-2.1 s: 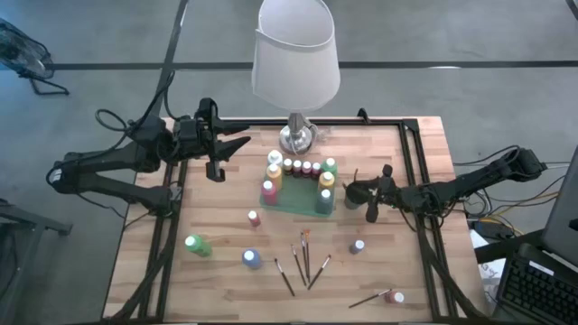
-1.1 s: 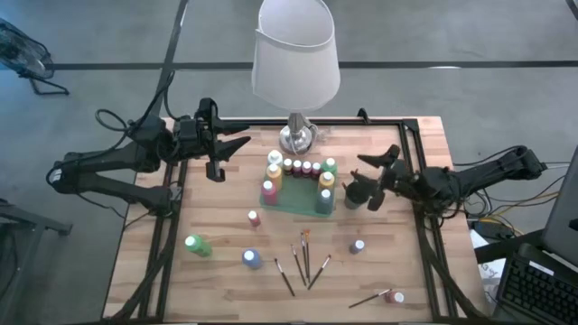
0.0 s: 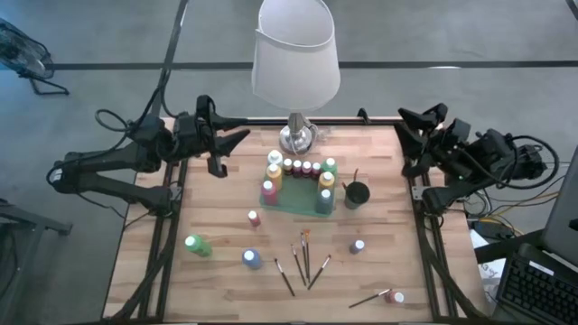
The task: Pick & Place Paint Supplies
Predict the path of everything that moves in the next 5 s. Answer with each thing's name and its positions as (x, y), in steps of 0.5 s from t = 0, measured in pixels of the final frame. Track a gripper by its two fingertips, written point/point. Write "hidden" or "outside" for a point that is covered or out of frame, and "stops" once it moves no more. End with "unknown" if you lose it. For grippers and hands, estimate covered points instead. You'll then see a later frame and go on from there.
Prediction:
robot's left gripper: (248, 120)/(250, 130) (247, 117)/(249, 127) (242, 113)/(244, 122) (236, 125)/(235, 135) (256, 142)/(256, 151) (252, 141)/(254, 150) (253, 145)/(254, 153) stops
robot's right gripper: (394, 121)/(398, 110) (409, 108)/(410, 101) (388, 126)/(388, 121) (334, 142)/(334, 141) (352, 183)/(352, 182) (354, 216)/(354, 216) (364, 228)/(364, 227) (357, 241)/(364, 231) (357, 241)/(368, 228) (354, 251)/(363, 239) (355, 255)/(363, 243)

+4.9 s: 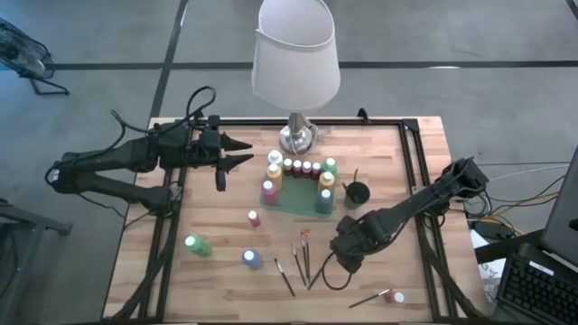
small dark blue paint bottle: hidden hidden hidden hidden hidden hidden hidden hidden hidden (302, 200) (293, 187)
robot's right gripper: (355, 254)/(363, 243) (355, 254)/(362, 244) (357, 252)/(360, 247) (356, 252)/(359, 247) (353, 255)/(361, 244) (353, 252)/(359, 244) (353, 252)/(357, 246) (350, 251)/(354, 246) (330, 236)/(332, 230) (305, 196)/(307, 190) (297, 187)/(299, 182)

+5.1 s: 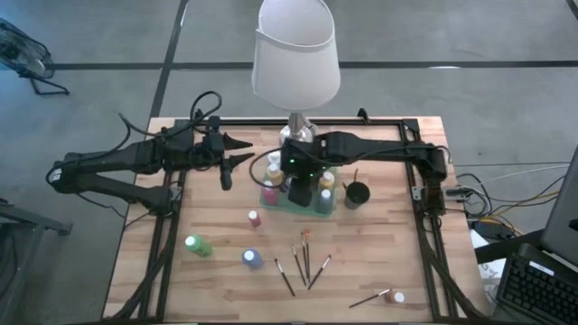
robot's left gripper: (252, 144)/(254, 153) (241, 136)/(243, 145) stops
robot's right gripper: (293, 186)/(294, 180) (293, 185)/(294, 179) (291, 181)/(291, 175) (289, 178)/(290, 172) (289, 179)/(290, 173) (290, 180)/(290, 174) (287, 181)/(289, 171) (287, 178)/(290, 165) (298, 184)/(301, 171) (323, 207)/(325, 196) (352, 239)/(358, 229)

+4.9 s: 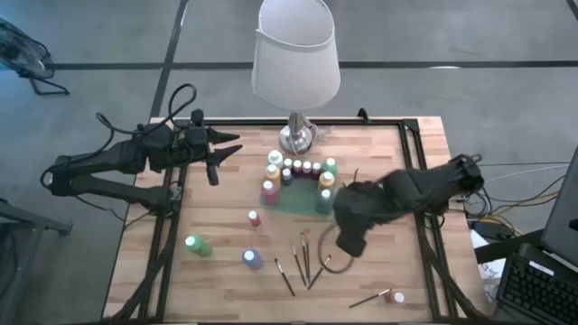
robot's right gripper: (344, 229)/(349, 219) (374, 266)/(382, 258) (394, 287)/(405, 282) (401, 302)/(411, 296) (396, 309)/(410, 303) (390, 308)/(405, 301) (389, 304)/(401, 298) (393, 304)/(399, 300) (393, 304)/(399, 301) (395, 291)/(401, 287) (371, 263)/(375, 258)

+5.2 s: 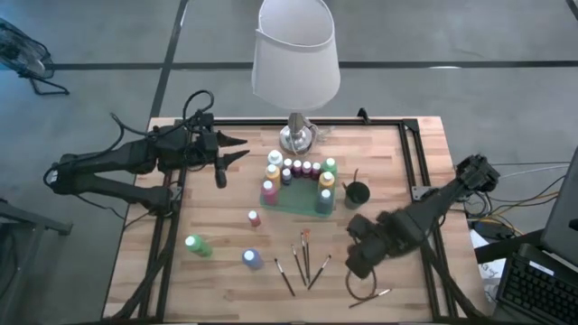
small red paint bottle: hidden (326, 220) (314, 194) hidden hidden hidden hidden hidden hidden hidden hidden
robot's left gripper: (247, 141)/(249, 150) (248, 143)/(250, 152) (248, 143)/(250, 152) (241, 135)/(244, 143) (230, 128)/(233, 137) stops
robot's right gripper: (360, 252)/(364, 246) (334, 222)/(337, 216) (319, 194)/(321, 188) (306, 186)/(308, 180) (302, 185)/(305, 179) (300, 185)/(302, 180) (298, 178)/(300, 173) stops

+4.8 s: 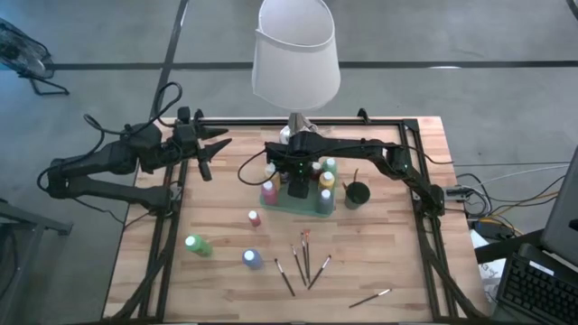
robot's left gripper: (228, 130)/(231, 138) (228, 130)/(231, 138) (228, 130)/(232, 138) (228, 130)/(232, 138) (229, 130)/(232, 138) (231, 131)/(234, 139) (237, 136)/(240, 145) (242, 147)/(243, 157) (238, 184)/(237, 195) (239, 206)/(239, 214) (245, 208)/(248, 221)
robot's right gripper: (301, 181)/(302, 175) (300, 180)/(302, 172) (299, 179)/(301, 169) (298, 174)/(300, 165) (293, 184)/(293, 178) (305, 194)/(305, 192) (332, 204)/(332, 204) (351, 211)/(351, 211) (353, 206)/(353, 206) (357, 195)/(357, 195) (363, 194)/(363, 194)

